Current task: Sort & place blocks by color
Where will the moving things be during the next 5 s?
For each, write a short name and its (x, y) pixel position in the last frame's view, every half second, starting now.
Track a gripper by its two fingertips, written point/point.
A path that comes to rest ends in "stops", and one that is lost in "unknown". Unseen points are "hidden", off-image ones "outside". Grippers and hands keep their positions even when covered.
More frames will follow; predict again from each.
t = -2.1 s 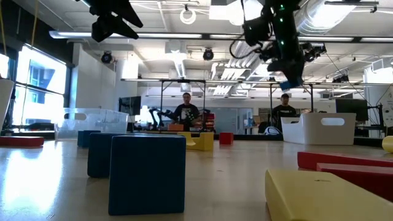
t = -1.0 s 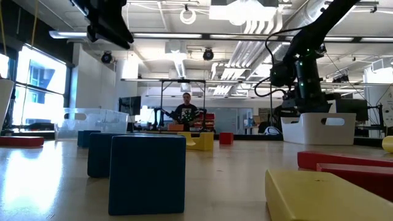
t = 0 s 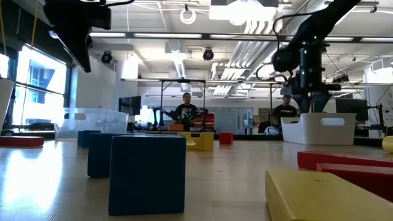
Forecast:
flat red block: (20, 142) (20, 142) (20, 142) (20, 142) (20, 142) (20, 142) (25, 139) (37, 120) (31, 72) (7, 45) hidden
robot's left gripper: (88, 72)/(86, 69) (66, 85)/(55, 81) (57, 101)/(43, 99) (41, 122)/(22, 121) (36, 135)/(15, 135) (38, 144)/(18, 146) (32, 145)/(25, 145) (51, 121)/(46, 121) (46, 73)/(45, 70) outside outside
robot's right gripper: (307, 119)/(318, 117) (281, 87)/(291, 90) (272, 77)/(282, 81) (272, 77)/(281, 81) (272, 77)/(281, 81) (272, 77)/(281, 81) (272, 77)/(281, 81) (272, 77)/(281, 81) (265, 73)/(274, 79) (256, 66)/(263, 72) (250, 60)/(256, 67)

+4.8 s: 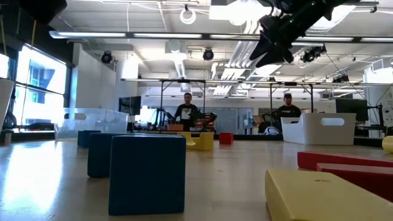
robot's left gripper: outside outside outside outside (60, 53)/(70, 41) (108, 58)/(117, 53) (111, 63)/(119, 60) (111, 65)/(118, 63) stops
robot's right gripper: (250, 61)/(256, 67) (250, 60)/(255, 66) (251, 60)/(256, 67) (239, 41)/(242, 50) (229, 21)/(233, 30) outside/(222, 3) (192, 1)/(198, 13) (181, 52)/(188, 59) (186, 90)/(196, 97) (192, 115)/(203, 120) (196, 133)/(209, 136)

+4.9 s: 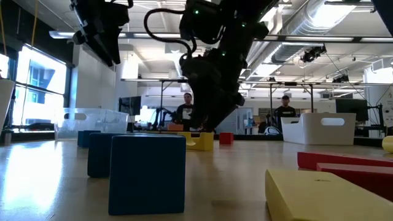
yellow arch block: (196, 141) (196, 141) (195, 141) (178, 114) (157, 81) (152, 72) (145, 64) (142, 61) (144, 56) (141, 60) (139, 64)
robot's left gripper: (111, 65)/(118, 64) (112, 66)/(117, 64) (112, 66)/(117, 64) (111, 67)/(116, 62) (120, 61)/(130, 52) (131, 56)/(142, 45) (131, 56)/(142, 46) (132, 59)/(143, 49) (132, 64)/(147, 50) (136, 61)/(145, 53) (138, 60)/(145, 54)
robot's right gripper: (196, 129)/(208, 132) (200, 148)/(212, 148) (203, 148)/(210, 149) (192, 133)/(198, 135) (164, 88)/(168, 90) (160, 79)/(163, 81) (151, 71)/(155, 74) (148, 68)/(152, 71) (151, 63)/(155, 66) stops

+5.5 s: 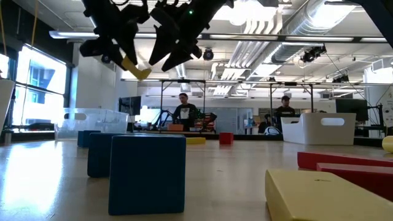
yellow arch block: (136, 68) (121, 81) (105, 94) (90, 106) (85, 122) (88, 126) stops
robot's left gripper: (127, 70)/(133, 66) (102, 79)/(108, 79) (88, 91)/(93, 92) (85, 102)/(89, 104) (83, 103)/(88, 108) (96, 99)/(102, 101) (110, 83)/(117, 80) (100, 48)/(104, 36) (87, 31)/(85, 14) (85, 30)/(82, 12) (84, 30)/(82, 12)
robot's right gripper: (152, 65)/(164, 70) (153, 65)/(164, 71) (154, 66)/(168, 76) (170, 77)/(186, 86) (181, 79)/(199, 88) (206, 72)/(224, 85) (252, 68)/(261, 79) (271, 61)/(286, 73) (308, 95)/(334, 97) (338, 148)/(364, 136) (355, 194)/(378, 170)

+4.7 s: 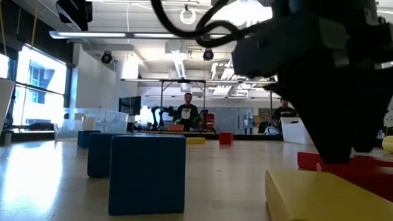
flat red block: (349, 163) (346, 164) (343, 165) (339, 165) (203, 102) (171, 83) (142, 40) (132, 4) hidden hidden hidden
robot's left gripper: (85, 30)/(82, 12) (84, 30)/(82, 12) (85, 30)/(81, 12) (85, 30)/(82, 12) (98, 23)/(93, 4) (111, 16)/outside (118, 9)/outside outside outside outside outside
robot's right gripper: (343, 171)/(368, 153) (358, 196)/(378, 174) (374, 214)/(386, 197) (343, 174)/(349, 170) (201, 104)/(209, 109) (175, 90)/(179, 95) (142, 38)/(143, 46) outside/(128, 0) outside outside outside

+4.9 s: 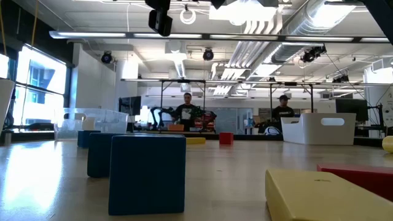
long blue block: (131, 155) (131, 155) (131, 155) (131, 155) (131, 155) (131, 155) (131, 155) (131, 155) (136, 154) (141, 153) (146, 152)
robot's left gripper: outside outside outside outside outside outside outside outside outside (0, 27)/outside (63, 24)/outside
robot's right gripper: outside outside outside/(131, 23) (141, 24)/(151, 47) (137, 25)/(153, 48) (130, 10)/(151, 39) (126, 13)/(150, 42) (121, 43)/(155, 77) (124, 91)/(161, 116) (125, 139)/(164, 151) (132, 173)/(164, 176)

